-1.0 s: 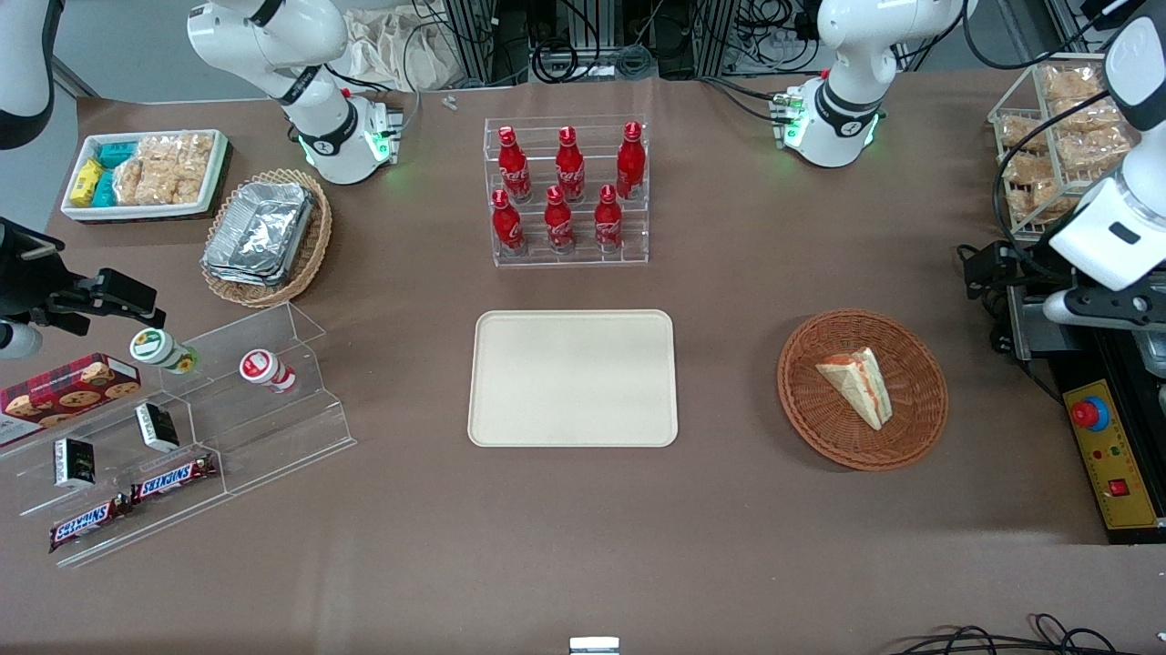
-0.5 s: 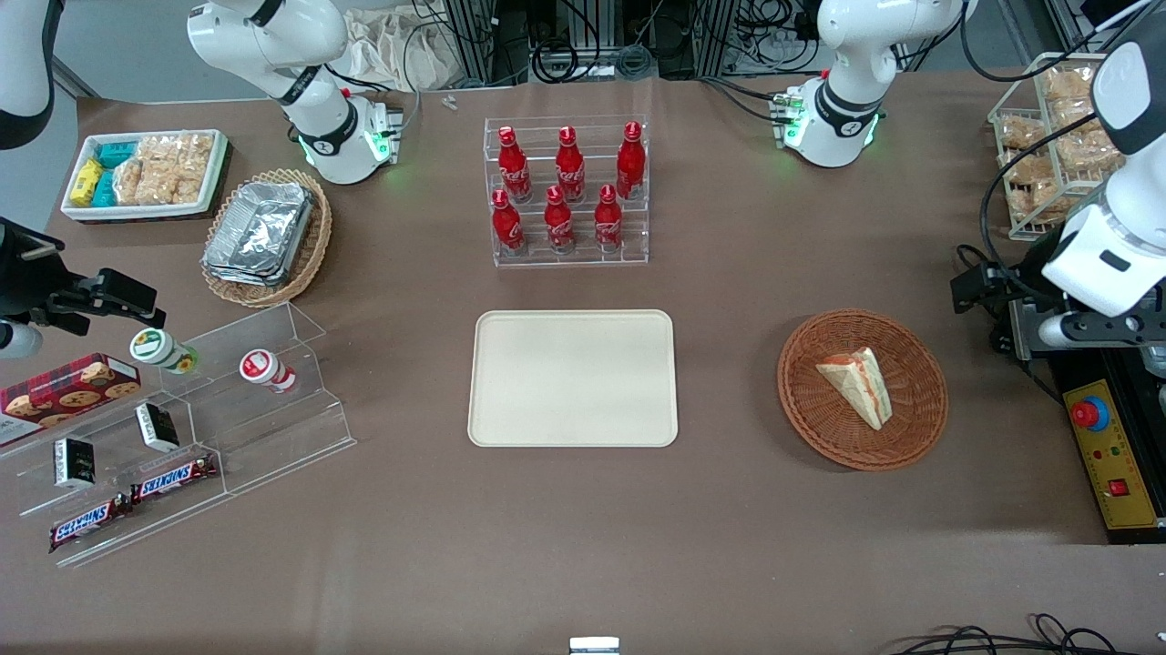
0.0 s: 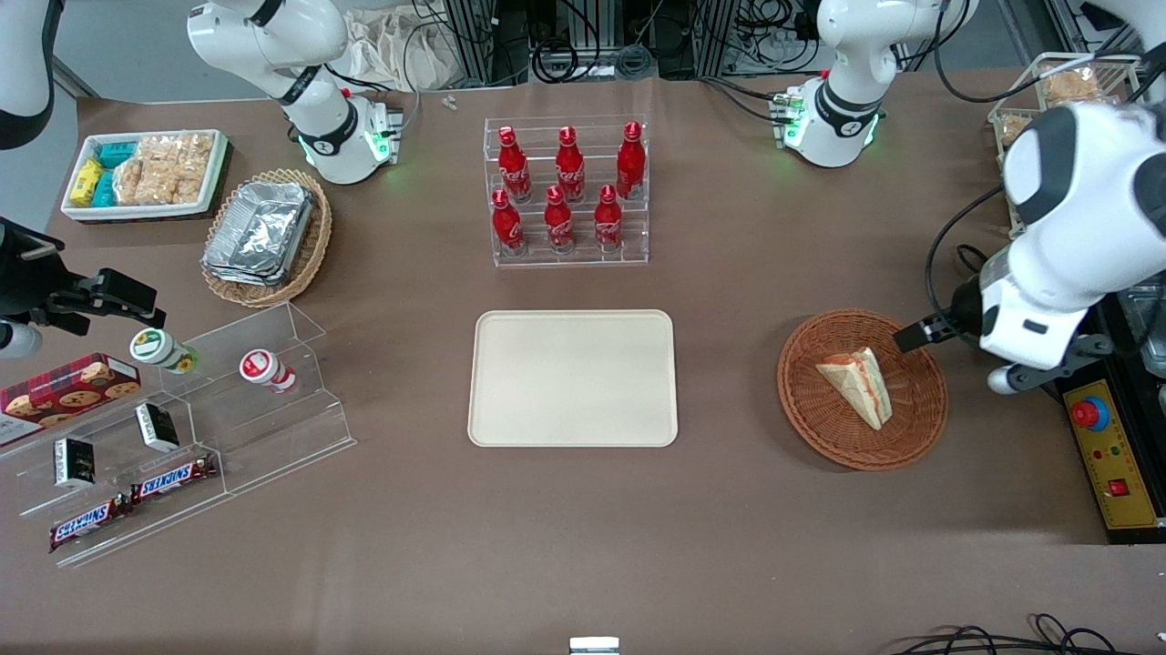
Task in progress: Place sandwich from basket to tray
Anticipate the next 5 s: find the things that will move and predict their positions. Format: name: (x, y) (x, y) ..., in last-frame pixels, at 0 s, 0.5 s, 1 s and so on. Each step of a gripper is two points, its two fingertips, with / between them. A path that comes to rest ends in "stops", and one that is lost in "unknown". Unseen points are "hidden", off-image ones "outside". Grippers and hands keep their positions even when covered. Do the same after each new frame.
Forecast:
wrapped triangular sandwich: (858, 386) (858, 386) (858, 386) (858, 386) (853, 394) (885, 393) (910, 372) hidden hidden hidden hidden
gripper: (905, 357)/(959, 333) (871, 382)/(912, 354) (856, 395)/(892, 366) (848, 398)/(882, 371) (853, 407)/(865, 395) (893, 406)/(900, 398) (922, 383)/(932, 375) (765, 372)/(778, 370) (663, 387)/(674, 387) (632, 378)/(642, 379) (626, 381)/(654, 381)

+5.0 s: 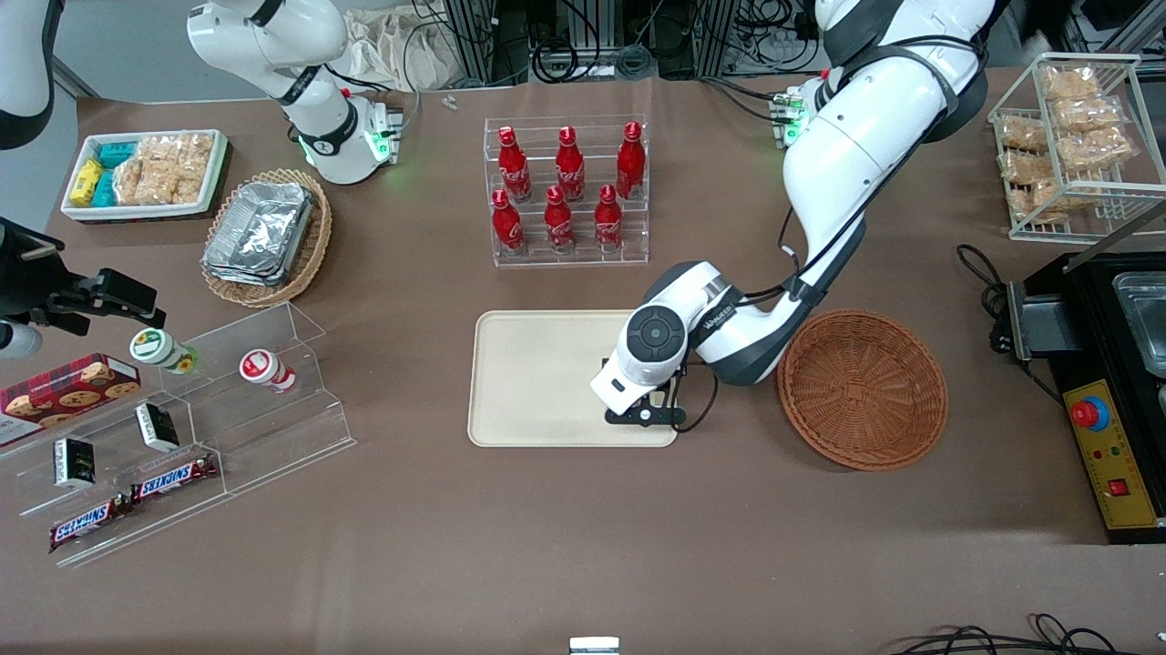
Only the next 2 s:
gripper: (627, 381)/(653, 380) (642, 395)/(693, 388) (765, 395)/(825, 373) (918, 372)/(984, 352) (954, 321)/(1023, 314)

